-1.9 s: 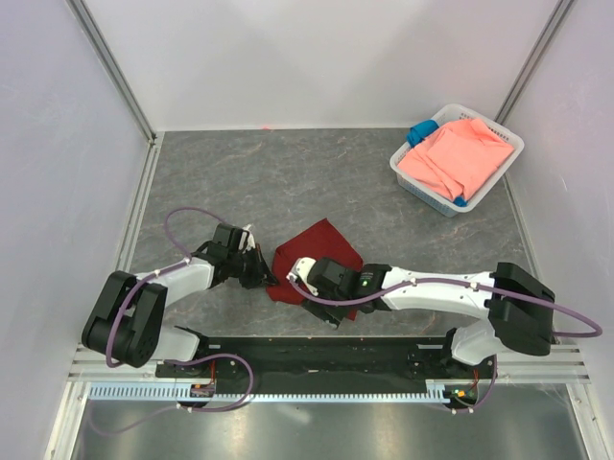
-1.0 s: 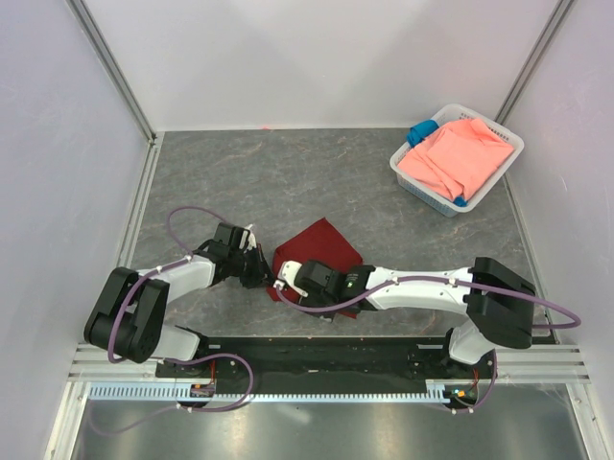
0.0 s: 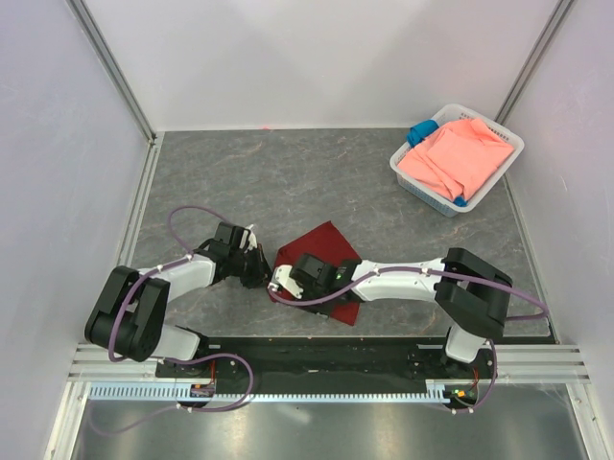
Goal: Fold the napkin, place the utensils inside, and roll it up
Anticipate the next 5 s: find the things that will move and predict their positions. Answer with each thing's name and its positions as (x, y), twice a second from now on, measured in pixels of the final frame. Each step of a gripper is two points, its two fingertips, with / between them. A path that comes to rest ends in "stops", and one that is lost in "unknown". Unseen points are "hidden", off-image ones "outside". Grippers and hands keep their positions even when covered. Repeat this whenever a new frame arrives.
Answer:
dark red napkin: (319, 274) (318, 277) (312, 286) (312, 286) (313, 282) (314, 278) (313, 276) (312, 279) (310, 283) (306, 291) (306, 292)
robot's left gripper: (279, 283)/(279, 283) (265, 274)/(278, 270) (266, 276)/(276, 273) (265, 281)/(273, 279) (272, 285)/(272, 285) (275, 282)/(275, 282) (275, 282)/(275, 282) (276, 282)/(276, 282) (258, 272)/(275, 267) (255, 286)/(273, 280) (256, 288)/(273, 283)
robot's right gripper: (315, 312)/(318, 301) (313, 307)/(314, 305) (305, 316)/(305, 315) (305, 315)/(305, 314) (304, 314)/(310, 306) (308, 309)/(317, 285) (309, 313)/(316, 289) (306, 307)/(309, 297) (301, 308)/(302, 304) (299, 317)/(300, 314) (299, 318)/(300, 316)

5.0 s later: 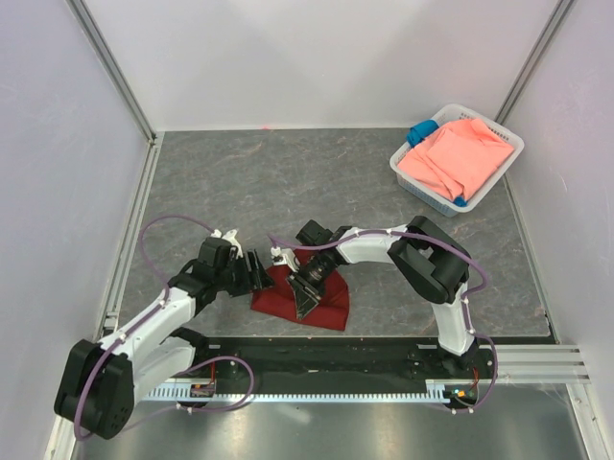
robot's left gripper: (256, 287)/(273, 282) (254, 290)/(270, 285) (267, 292)/(268, 291) (269, 291)/(269, 291) (272, 290)/(272, 290) (273, 289)/(273, 289) (260, 277)/(278, 272) (255, 279)/(272, 275) (262, 288)/(280, 283) (273, 288)/(273, 288) (273, 289)/(273, 289)
robot's right gripper: (299, 318)/(300, 316) (299, 318)/(300, 316) (300, 319)/(301, 317) (306, 307)/(313, 291) (303, 319)/(309, 296) (300, 314)/(302, 304) (297, 310)/(298, 307) (299, 318)/(300, 317) (302, 315)/(303, 314) (303, 312)/(304, 312) (299, 292)/(308, 282)

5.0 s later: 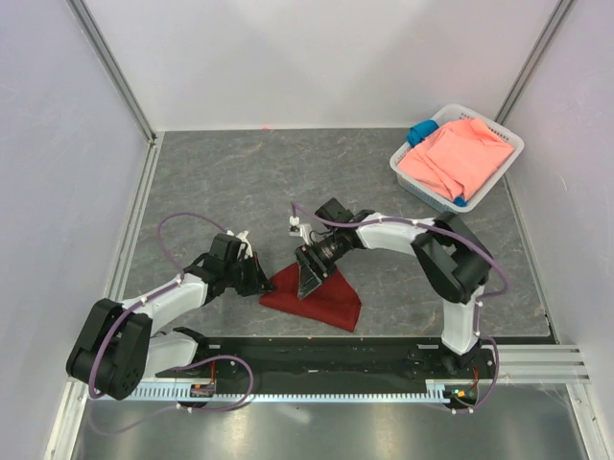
robot's left gripper: (273, 289)/(273, 289) (273, 288)/(273, 288) (273, 288)/(273, 288) (261, 286)/(278, 281) (254, 275)/(272, 271) (262, 283)/(275, 281) (269, 286)/(269, 286) (271, 285)/(271, 285) stops
robot's right gripper: (299, 296)/(307, 289) (304, 321)/(313, 294) (307, 317)/(314, 297) (307, 309)/(309, 304) (305, 311)/(307, 308) (306, 308)/(308, 307) (302, 304)/(311, 298) (307, 286)/(318, 266) (305, 310)/(312, 282) (307, 310)/(313, 282) (307, 304)/(310, 291)

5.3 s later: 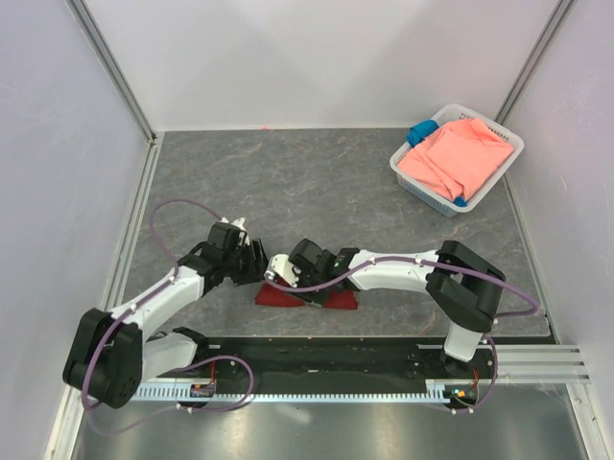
robot's left gripper: (260, 278)/(275, 274) (255, 276)/(270, 273) (261, 279)/(274, 277) (271, 281)/(271, 281) (273, 280)/(273, 280) (274, 280)/(274, 280) (274, 280)/(274, 280) (258, 272)/(277, 267) (257, 278)/(275, 275) (262, 282)/(275, 279) (273, 281)/(273, 281)
robot's right gripper: (308, 302)/(310, 293) (307, 301)/(309, 296) (306, 304)/(309, 302) (304, 301)/(310, 301) (304, 280)/(316, 270) (300, 301)/(309, 274) (304, 300)/(311, 276) (309, 300)/(312, 292) (307, 300)/(310, 297) (308, 303)/(310, 303) (305, 298)/(314, 292)

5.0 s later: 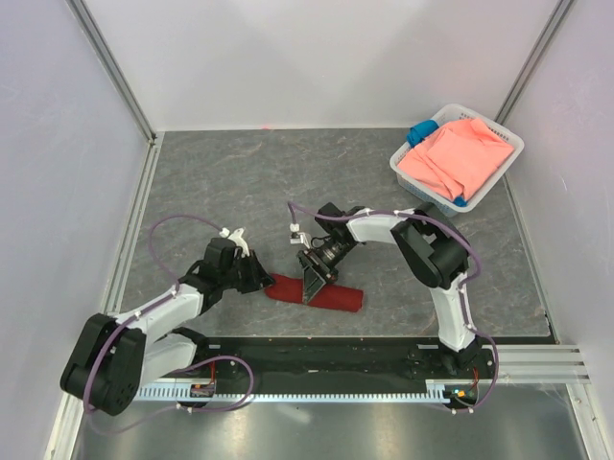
robot's left gripper: (272, 281)/(273, 281) (275, 279)/(275, 279) (276, 278)/(276, 278) (274, 279)/(278, 278) (264, 273)/(280, 269) (260, 279)/(276, 275) (259, 283)/(272, 280) (265, 286)/(273, 284) (269, 286)/(272, 285) (272, 283)/(275, 282) (272, 283)/(275, 282)
robot's right gripper: (305, 300)/(312, 298) (310, 279)/(324, 258) (303, 296)/(312, 266) (307, 301)/(313, 278) (303, 295)/(306, 287) (301, 301)/(304, 298) (304, 299)/(307, 299) (302, 297)/(308, 299) (301, 281)/(313, 273) (301, 296)/(311, 267) (311, 300)/(316, 272)

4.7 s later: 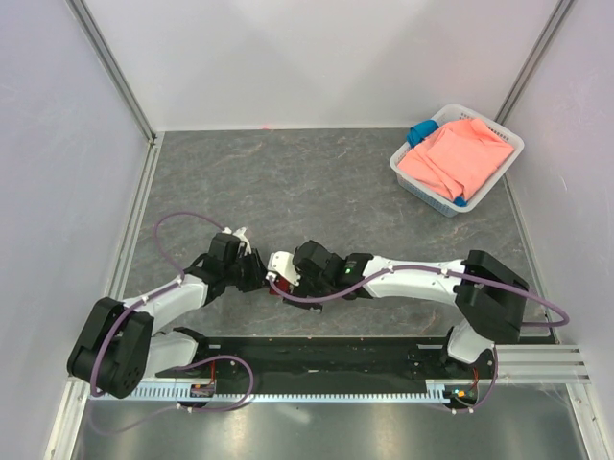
dark red napkin: (316, 283) (316, 283) (317, 280) (317, 280) (319, 286) (320, 287) (320, 290) (319, 291) (319, 290) (319, 290) (334, 267)
robot's left gripper: (272, 283)/(275, 282) (272, 282)/(276, 281) (269, 279)/(281, 277) (259, 269)/(276, 266) (263, 278)/(279, 275) (271, 274)/(283, 272) (278, 274)/(279, 273) (281, 273)/(281, 273) (281, 273)/(281, 273) (278, 274)/(285, 272) (262, 247)/(280, 241)
robot's right gripper: (305, 300)/(312, 270) (309, 298)/(315, 270) (309, 292)/(312, 276) (308, 287)/(311, 281) (309, 291)/(312, 289) (309, 291)/(312, 290) (303, 291)/(314, 288) (302, 289)/(319, 269) (303, 298)/(317, 272) (307, 295)/(315, 280) (324, 265)/(333, 258)

